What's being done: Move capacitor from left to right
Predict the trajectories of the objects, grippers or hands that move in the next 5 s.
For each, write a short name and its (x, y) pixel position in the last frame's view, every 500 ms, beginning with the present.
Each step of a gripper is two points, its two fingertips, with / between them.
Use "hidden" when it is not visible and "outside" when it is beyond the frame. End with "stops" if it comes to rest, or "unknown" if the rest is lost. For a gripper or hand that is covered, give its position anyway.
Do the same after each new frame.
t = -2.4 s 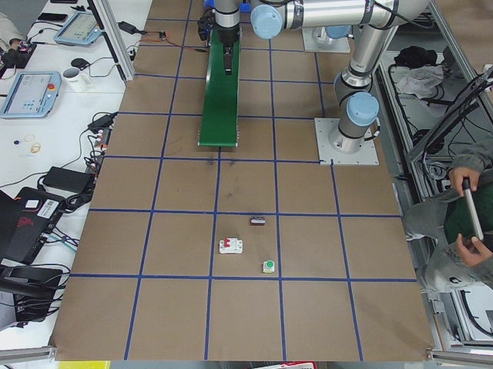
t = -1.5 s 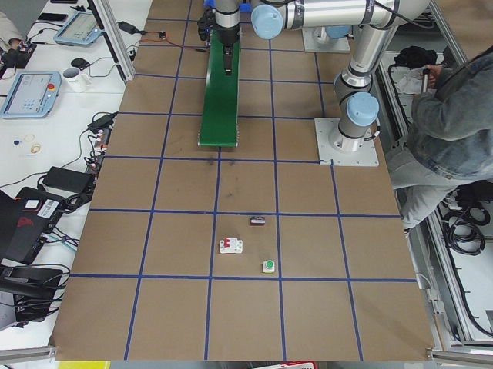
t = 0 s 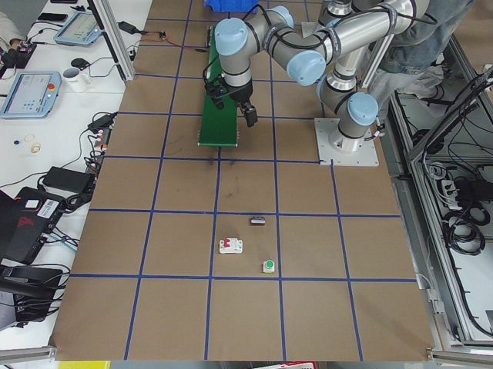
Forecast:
robot's left gripper: (250, 124)/(238, 106) (275, 163)/(260, 145) (281, 198)/(271, 177) (274, 209)/(272, 188) (258, 210)/(260, 188) (251, 218)/(255, 196) (259, 231)/(260, 209) (260, 232)/(260, 210) (257, 231)/(256, 210) stops

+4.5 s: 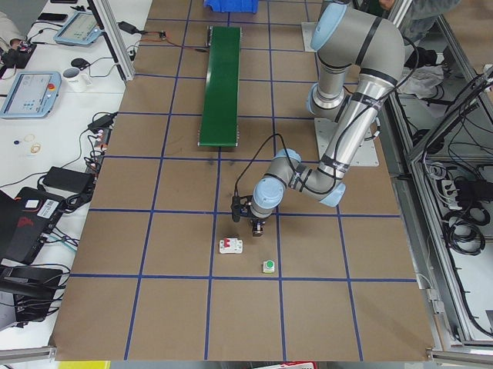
robot's left gripper: (255, 230)/(255, 210) (256, 229)/(255, 211) (260, 223)/(259, 205) (262, 223)/(260, 205) (268, 226)/(266, 208) (268, 227)/(266, 209) (264, 234)/(262, 214) (261, 232)/(258, 214) (257, 229)/(253, 210) stops

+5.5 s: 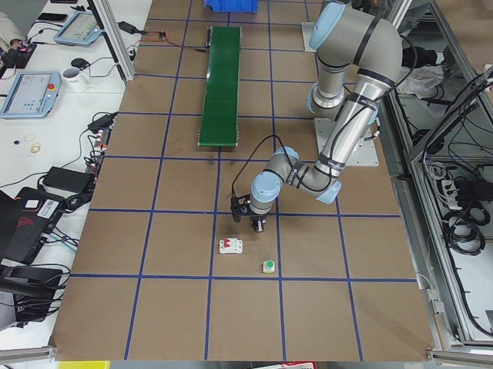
dark cylindrical capacitor: (257, 221) (253, 207) (249, 193) (238, 165) (229, 138) (226, 128) (224, 124) (222, 122) (221, 123) (220, 124) (220, 120)
robot's left gripper: (255, 226)/(254, 217) (254, 224)/(253, 216) (246, 202)/(246, 194) (231, 165)/(232, 159) (225, 140)/(227, 135) (223, 128)/(225, 123) (222, 125)/(224, 120) (218, 125)/(219, 120) (216, 127)/(218, 122) stops

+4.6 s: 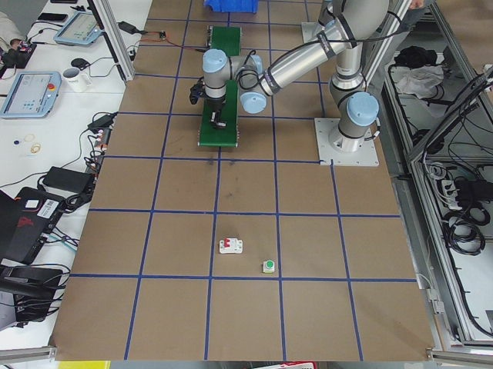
dark cylindrical capacitor: (220, 125) (220, 119) (220, 114) (220, 108) (221, 99) (221, 97) (221, 91) (222, 85) (222, 78) (223, 72) (223, 67)
robot's left gripper: (216, 128)/(217, 122) (215, 129)/(217, 123) (208, 128)/(212, 114) (191, 115)/(196, 100) (184, 107)/(189, 91) (184, 105)/(190, 90) (186, 100)/(190, 86) (203, 91)/(205, 75) (213, 81)/(213, 64) stops
robot's right gripper: outside outside outside outside outside (233, 2)/outside (229, 11)/(231, 2) (226, 25)/(228, 18) (225, 31)/(227, 24) stops

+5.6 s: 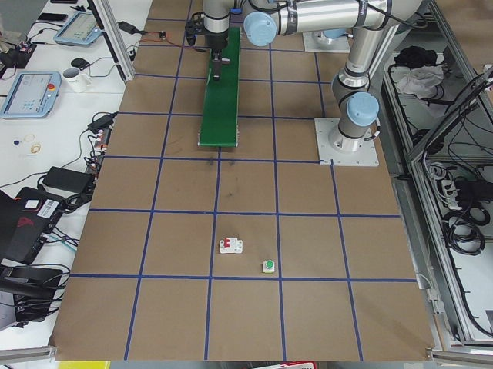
dark cylindrical capacitor: (223, 61) (224, 57) (224, 53) (224, 48) (225, 43) (225, 38) hidden hidden hidden hidden hidden
robot's right gripper: (226, 34)/(228, 28) (227, 33)/(228, 28) (227, 34)/(229, 28) (227, 34)/(229, 29) (226, 36)/(228, 30) (225, 39)/(226, 34) (229, 38)/(230, 35) (225, 20)/(226, 17) outside outside outside

